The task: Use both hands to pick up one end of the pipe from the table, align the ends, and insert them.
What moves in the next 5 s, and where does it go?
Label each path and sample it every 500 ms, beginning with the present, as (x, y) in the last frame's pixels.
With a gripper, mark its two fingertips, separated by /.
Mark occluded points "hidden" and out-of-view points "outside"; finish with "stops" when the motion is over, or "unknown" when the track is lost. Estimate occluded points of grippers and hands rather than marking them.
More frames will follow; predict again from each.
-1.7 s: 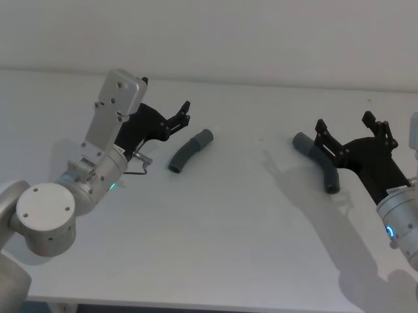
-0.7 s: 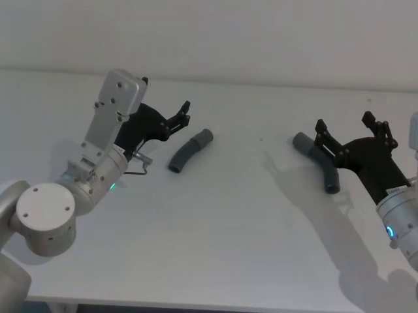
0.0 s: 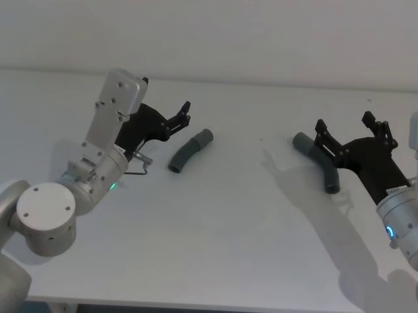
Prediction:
robot's left gripper: (148, 81)/(188, 105) (150, 98)/(187, 123) (154, 115)/(187, 143) (164, 119)/(195, 148) (176, 123)/(205, 151) (181, 127)/(210, 154) (179, 130)/(209, 155) (180, 132)/(209, 158) (182, 137)/(209, 160) (189, 144)/(202, 155) (191, 146)/(200, 153)

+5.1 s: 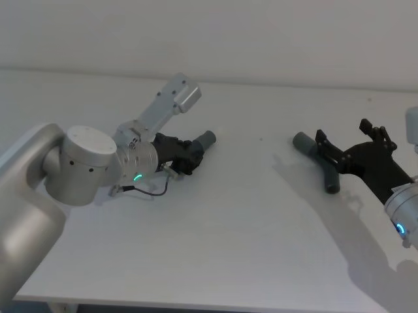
gray hose with white connector: (195, 149) (195, 149) (195, 149) (195, 149) (195, 149) (195, 149) (195, 149) (195, 149) (195, 149) (195, 145) (193, 118)
gray corrugated hose: (320, 158) (320, 158) (320, 158) (320, 158) (320, 158) (320, 158) (320, 158) (317, 160) (313, 163) (310, 160) (303, 137)
robot's left gripper: (191, 146)/(200, 153) (191, 146)/(200, 153) (191, 146)/(200, 153) (191, 146)/(200, 153) (191, 146)/(200, 153) (191, 146)/(200, 153) (191, 146)/(200, 153) (191, 146)/(200, 153) (191, 146)/(200, 153) (190, 144)/(200, 151) (188, 117)/(198, 125)
robot's right gripper: (318, 132)/(362, 120) (316, 143)/(354, 130) (313, 148)/(348, 134) (306, 154)/(340, 138) (301, 157)/(333, 142) (297, 162)/(329, 147) (297, 164)/(326, 150) (303, 161)/(319, 154) (309, 159)/(315, 156) (307, 158)/(313, 155) (300, 134)/(305, 131)

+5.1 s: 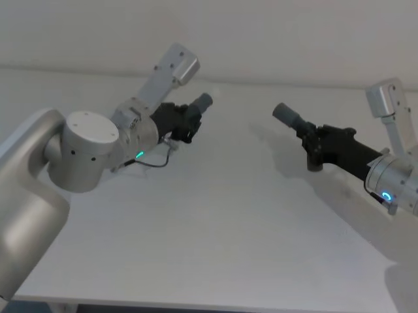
gray hose with white connector: (193, 112) (190, 93) (185, 98) (188, 102) (194, 109) (201, 119) (203, 124) (204, 129) (207, 132) (210, 134) (212, 137)
gray corrugated hose: (302, 132) (300, 120) (300, 130) (301, 140) (300, 148) (299, 150) (298, 147) (296, 141) (293, 139) (289, 139) (287, 136)
robot's left gripper: (187, 109)/(198, 117) (185, 90)/(195, 99) (180, 94)/(188, 104) (181, 96)/(187, 108) (190, 104)/(195, 117) (196, 113)/(200, 126) (199, 120)/(201, 133) (200, 124)/(202, 137) (205, 126)/(207, 139) (208, 130)/(210, 142) (210, 136)/(212, 149)
robot's right gripper: (299, 128)/(304, 125) (296, 116)/(301, 112) (298, 129)/(302, 123) (300, 140)/(303, 132) (300, 149)/(302, 141) (298, 151)/(299, 143) (297, 148)/(299, 140) (296, 141)/(298, 133) (291, 140)/(293, 132) (287, 141)/(289, 132) (286, 137)/(288, 129)

